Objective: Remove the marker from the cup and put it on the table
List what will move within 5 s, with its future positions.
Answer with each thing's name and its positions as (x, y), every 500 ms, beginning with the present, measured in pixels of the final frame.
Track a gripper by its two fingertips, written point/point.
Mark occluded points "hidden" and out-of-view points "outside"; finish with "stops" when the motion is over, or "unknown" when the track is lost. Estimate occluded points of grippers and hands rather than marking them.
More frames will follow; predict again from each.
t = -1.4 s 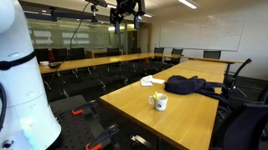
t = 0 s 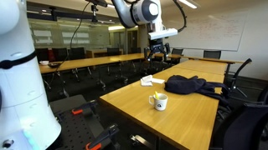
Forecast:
yellow marker: (158, 99) (158, 99) (158, 99) (158, 99) (158, 99) (158, 99) (158, 99) (159, 95) (154, 85) (150, 87) (150, 92)
gripper: (165, 61)/(152, 64) (164, 69)/(154, 73) (162, 71)/(153, 75) (160, 84)/(154, 89) (160, 91)/(156, 95) (160, 94)/(156, 96) (159, 97)/(156, 99) (159, 95)/(158, 96) (155, 83)/(153, 83) (148, 85)/(147, 86) (149, 89)/(148, 90)

